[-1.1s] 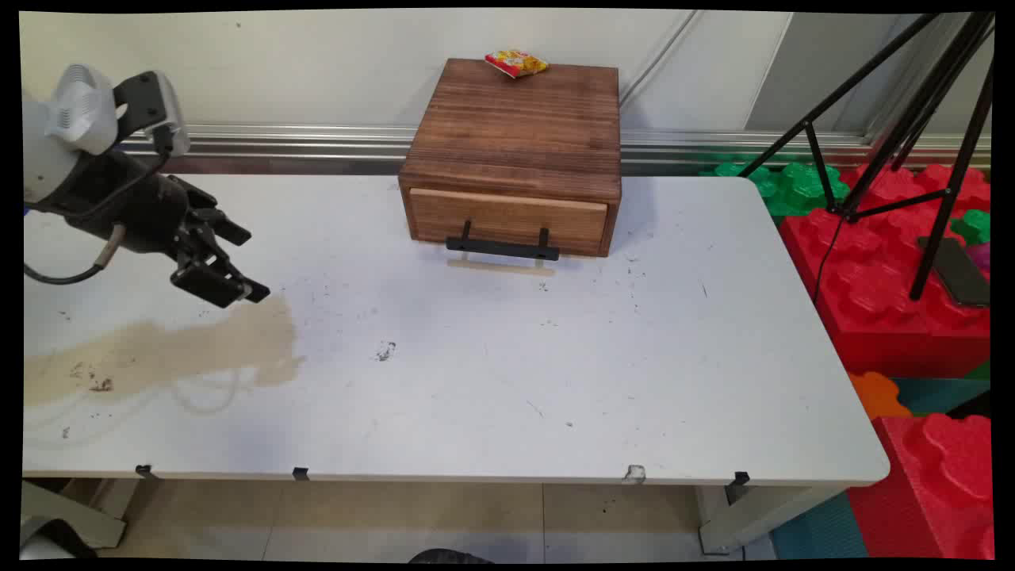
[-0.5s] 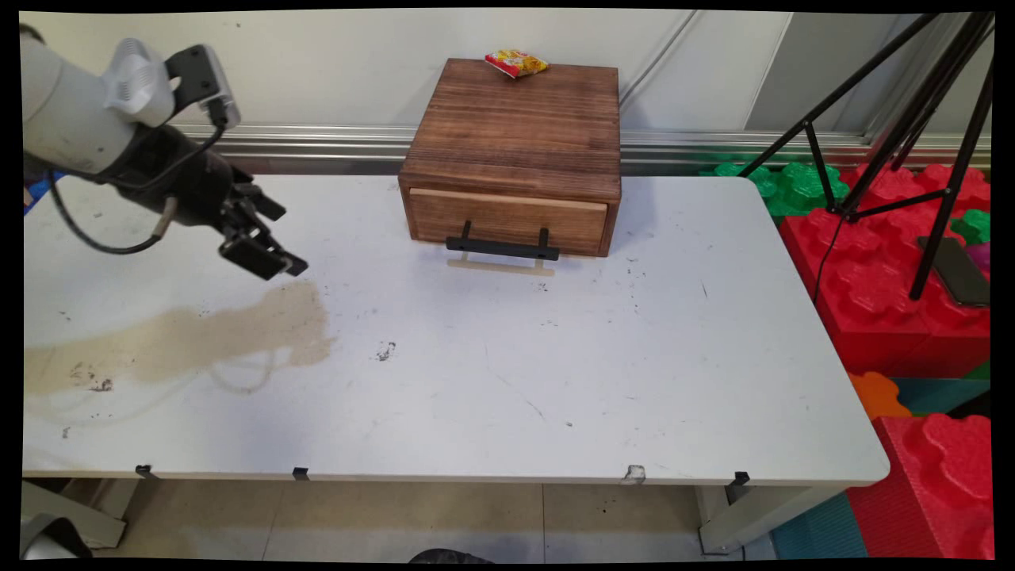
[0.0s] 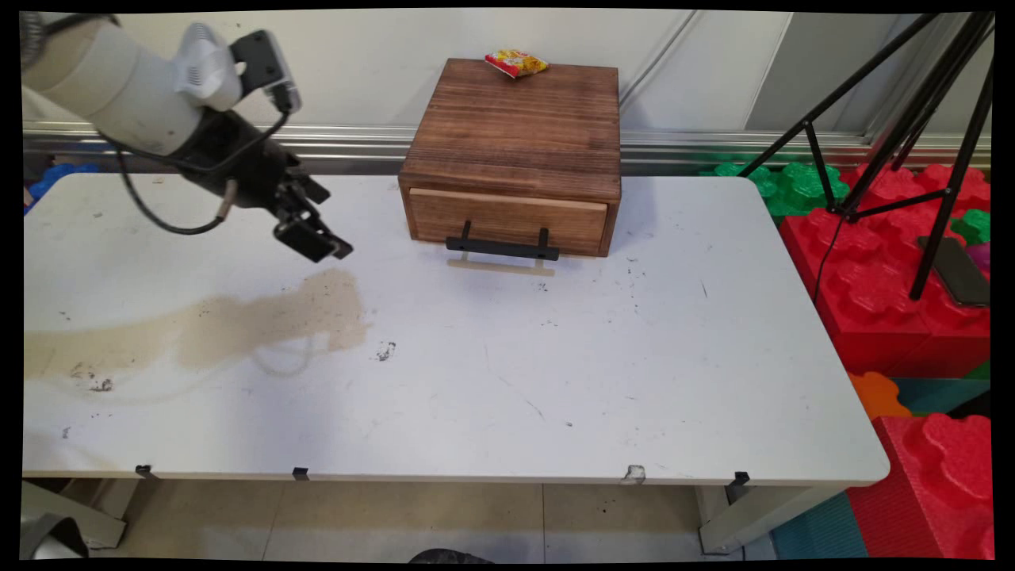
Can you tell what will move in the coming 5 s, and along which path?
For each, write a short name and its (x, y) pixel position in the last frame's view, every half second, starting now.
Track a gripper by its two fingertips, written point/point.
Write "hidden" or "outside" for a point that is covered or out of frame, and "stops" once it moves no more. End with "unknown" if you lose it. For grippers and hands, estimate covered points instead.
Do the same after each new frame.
wooden drawer with black handle: (515, 162) (515, 162) (515, 162) (515, 162) (515, 162) (514, 170) (512, 178) (510, 189) (507, 208) (503, 231) (501, 247)
orange and green snack bag: hidden hidden hidden hidden hidden hidden hidden hidden (531, 218) (531, 238) (530, 252)
black robot gripper: (349, 251)/(327, 195) (398, 249)/(379, 194) (442, 254)/(425, 198) (477, 260)/(462, 204) (496, 273)/(484, 217) (500, 291)/(489, 234) (501, 310)/(491, 252) (500, 330)/(491, 271) (487, 355)/(482, 294) (470, 385)/(470, 321) (458, 408)/(460, 341)

